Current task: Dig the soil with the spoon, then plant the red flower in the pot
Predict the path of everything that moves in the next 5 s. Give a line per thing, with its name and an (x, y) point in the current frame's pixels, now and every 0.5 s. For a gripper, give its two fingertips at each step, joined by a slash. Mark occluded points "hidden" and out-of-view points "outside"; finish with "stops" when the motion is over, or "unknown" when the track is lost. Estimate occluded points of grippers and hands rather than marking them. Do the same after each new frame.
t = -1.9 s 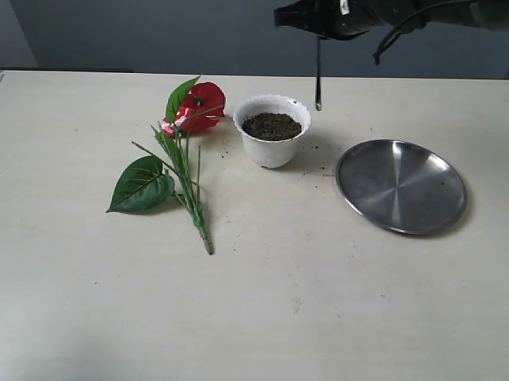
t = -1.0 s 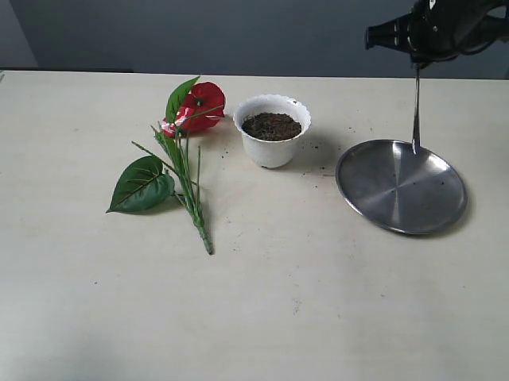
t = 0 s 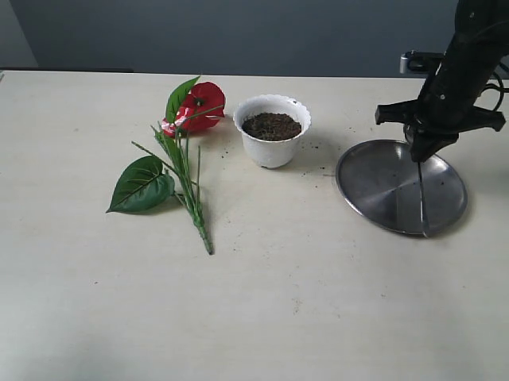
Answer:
metal spoon: (420, 176) (411, 174) (404, 178) stops
robot's right gripper: (417, 159)/(420, 159) (408, 157)/(411, 157) (399, 172)/(401, 172) (398, 176)/(400, 176) (390, 178)/(402, 179) (383, 177)/(405, 179) (403, 130)/(405, 131) (419, 58)/(419, 58) (429, 45)/(429, 45) (439, 3)/(439, 3) outside

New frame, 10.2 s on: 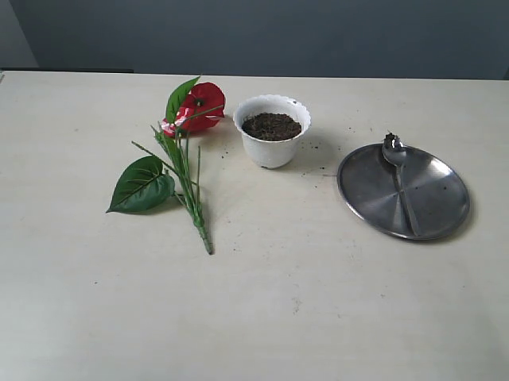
robot's left gripper: outside outside outside outside outside outside outside outside outside outside (165, 53)/(165, 53)

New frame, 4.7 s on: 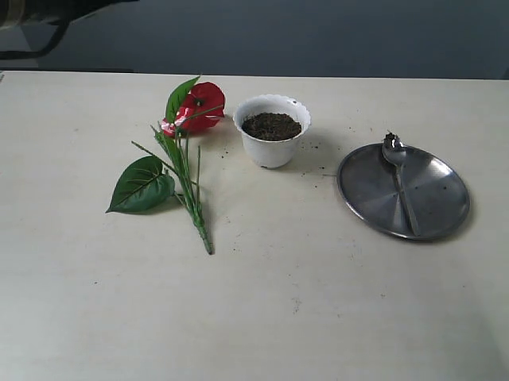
robot's left gripper: outside (172, 69)/(173, 68) (154, 99)/(186, 94) (160, 133)/(191, 128) (167, 131)/(195, 126) outside outside outside outside (108, 81)/(150, 78) (121, 134)/(165, 127)

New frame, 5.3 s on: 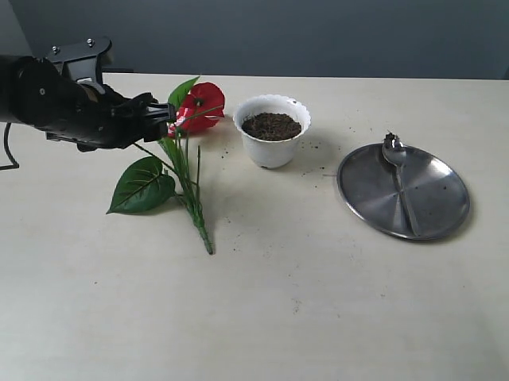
red flower with green leaves: (173, 157) (173, 157) (173, 157) (173, 157) (174, 158) (176, 159) (179, 159) (182, 159) (184, 159) (176, 156) (171, 136)
robot's left gripper: (120, 138)/(165, 131) (135, 141)/(196, 126) (143, 121)/(206, 116) (137, 136)/(199, 136) (138, 136)/(197, 140) (131, 157)/(189, 161) (141, 163)/(197, 160) (150, 165)/(205, 166) (155, 171)/(204, 172) (178, 171)/(186, 171) (172, 147)/(181, 148)

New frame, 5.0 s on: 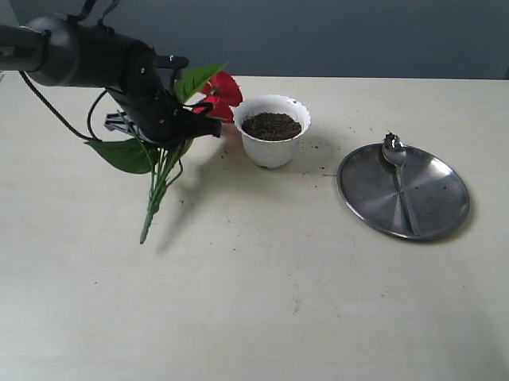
red flower with green leaves: (171, 136) (179, 90) (187, 44) (195, 8) (207, 11) (227, 12) (249, 12) (260, 14) (276, 15) (297, 17) (306, 22)
robot's left gripper: (172, 147)/(181, 148) (167, 15)/(177, 16) outside outside outside outside outside outside outside outside/(324, 6) (317, 17)/(320, 23)

